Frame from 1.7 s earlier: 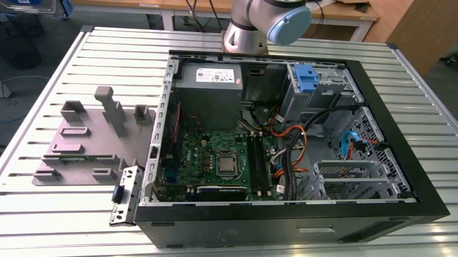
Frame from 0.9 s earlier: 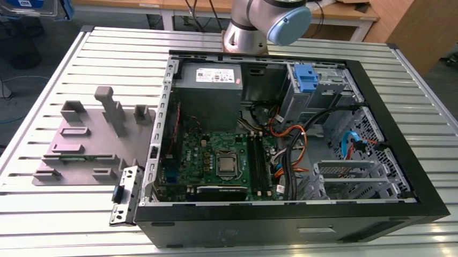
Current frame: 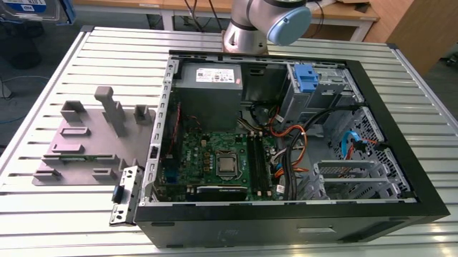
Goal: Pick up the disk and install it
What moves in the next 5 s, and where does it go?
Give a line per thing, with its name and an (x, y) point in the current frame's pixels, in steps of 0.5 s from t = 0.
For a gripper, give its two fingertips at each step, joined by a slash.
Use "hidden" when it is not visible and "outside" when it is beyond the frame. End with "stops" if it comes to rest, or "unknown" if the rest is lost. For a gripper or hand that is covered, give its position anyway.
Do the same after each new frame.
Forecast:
hard disk in blue caddy: (33, 7) (34, 8) (35, 9) (36, 10) (41, 10) (48, 10) (54, 10) (63, 10) (73, 10) (82, 11) (93, 11)

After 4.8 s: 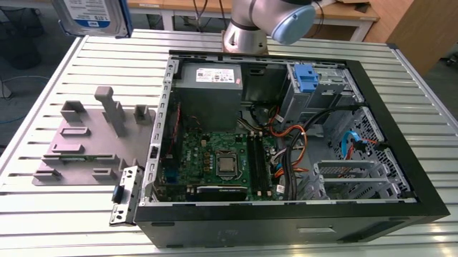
hard disk in blue caddy: (89, 11) (100, 11) (112, 11) (122, 11) (134, 12) (146, 12) (157, 13) (167, 13) (177, 14) (188, 14) (197, 15)

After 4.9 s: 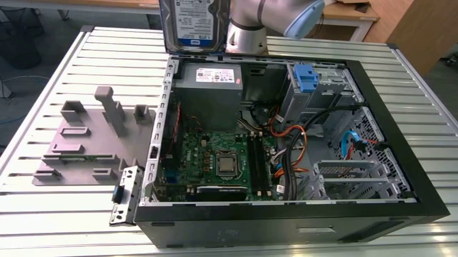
hard disk in blue caddy: (195, 15) (205, 17) (216, 18) (228, 20) (238, 22) (248, 24) (258, 26) (265, 28) (270, 30) stops
gripper: outside outside outside outside outside outside outside outside/(270, 0) outside/(275, 3) stops

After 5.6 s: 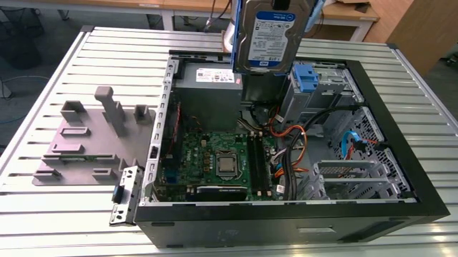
hard disk in blue caddy: (272, 34) (273, 37) (274, 40) (276, 44) (277, 47) (278, 51) (279, 55) (280, 59) (282, 64) (283, 68) (284, 72)
gripper: outside/(277, 7) (275, 2)/(278, 11) (277, 6)/(280, 15) (278, 10)/(281, 20) (279, 14)/(282, 24) (281, 18)/(284, 28) (282, 22)/(285, 33) (283, 27)/(287, 38) (285, 31)/(288, 43) (287, 37)/(290, 50) (289, 42)/(292, 55)

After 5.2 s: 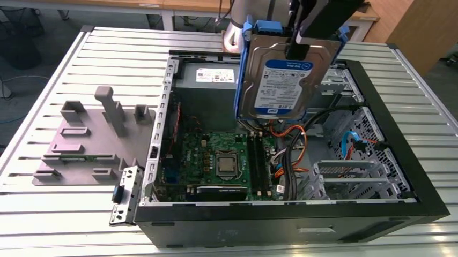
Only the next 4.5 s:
hard disk in blue caddy: (285, 74) (286, 80) (288, 85) (289, 90) (291, 97) (293, 102) (294, 105) (293, 100) (292, 95) (291, 89)
gripper: (289, 44)/(293, 57) (291, 49)/(295, 63) (293, 55)/(296, 70) (295, 61)/(299, 76) (297, 67)/(301, 83) (299, 73)/(303, 90) (300, 76)/(304, 92) (300, 72)/(304, 88) (298, 65)/(302, 81) (296, 59)/(300, 74)

